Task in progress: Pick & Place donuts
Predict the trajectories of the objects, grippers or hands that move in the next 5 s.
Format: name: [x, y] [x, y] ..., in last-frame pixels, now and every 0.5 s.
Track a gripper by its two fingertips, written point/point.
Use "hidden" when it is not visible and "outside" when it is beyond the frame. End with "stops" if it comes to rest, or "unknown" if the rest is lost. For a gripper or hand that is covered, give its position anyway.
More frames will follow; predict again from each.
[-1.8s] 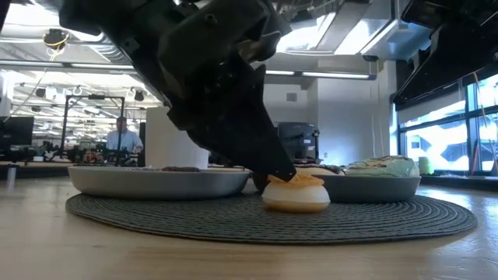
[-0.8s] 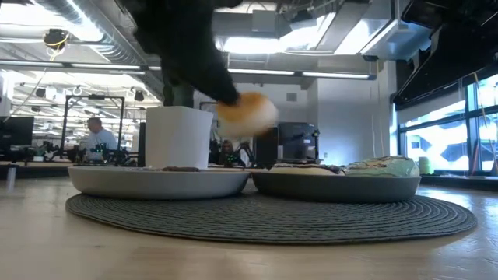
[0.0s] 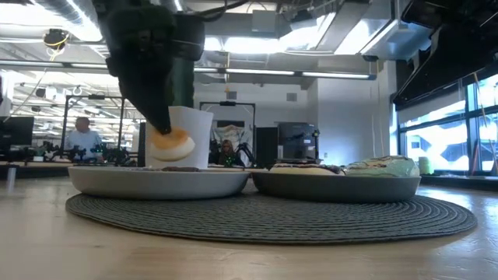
small orange and white donut: [171, 145] [170, 147] [169, 149] [168, 149] [167, 151] [166, 154] stops
robot's left gripper: [167, 134]/[167, 134] [168, 137]/[168, 137] [168, 137]/[168, 136] [164, 138]/[165, 136] [165, 139]/[168, 135] [168, 139]/[173, 135] [96, 111]/[99, 104] outside outside outside outside

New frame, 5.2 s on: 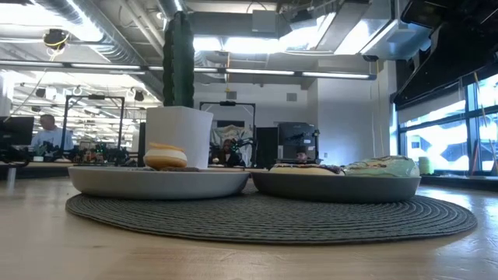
large cream donut: hidden [151, 47] [302, 78] [328, 118] [331, 133] [331, 133] [338, 144] [343, 152] stops
robot's left gripper: outside [153, 66]/[153, 65] [302, 85]/[302, 85] [337, 124]/[337, 124] [329, 135]/[329, 135] [331, 133]/[332, 135] [331, 133]/[333, 136] [324, 131]/[327, 138] [271, 98]/[273, 98] [186, 41]/[187, 31] [151, 58]/[148, 46]
robot's right gripper: [405, 97]/[400, 101] [429, 93]/[419, 99] [460, 54]/[447, 66] [451, 67]/[440, 75] [422, 56]/[415, 64] [408, 74]/[403, 80] [414, 76]/[408, 82] [414, 76]/[408, 82] [434, 81]/[425, 85] [485, 89]/[469, 98] [489, 59]/[470, 72]

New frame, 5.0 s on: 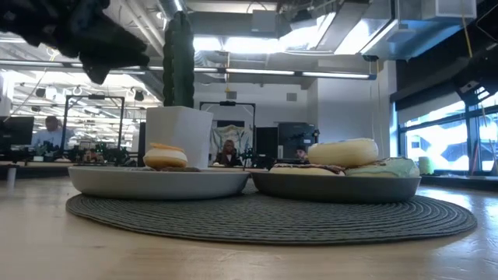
large cream donut: [343, 152] [343, 152] [343, 152] [343, 152] [343, 152] [343, 152] [343, 152] [343, 152] [344, 154] [340, 149] [332, 141]
robot's left gripper: [151, 58]/[148, 46] [147, 63]/[145, 53] [143, 70]/[141, 62] [140, 88]/[138, 82] stops
robot's right gripper: [489, 59]/[470, 72] [476, 55]/[459, 66] [473, 56]/[457, 67] [468, 50]/[452, 59] [462, 13]/[446, 22] [431, 26]/[416, 42] [396, 39]/[381, 50] [362, 104]/[346, 108] [357, 147]/[343, 146] [351, 146]/[349, 145] [342, 137]/[341, 137]

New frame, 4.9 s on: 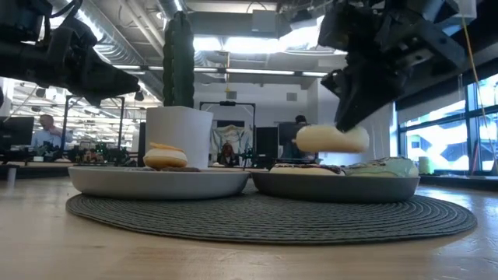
large cream donut: [332, 138] [333, 149] stops
robot's right gripper: [340, 129]/[339, 129] [343, 142]/[340, 142] [350, 118]/[333, 121] [409, 72]/[389, 82] [434, 56]/[413, 69] [430, 43]/[414, 56] [439, 44]/[417, 56] [454, 24]/[424, 39] [452, 41]/[422, 54] stops

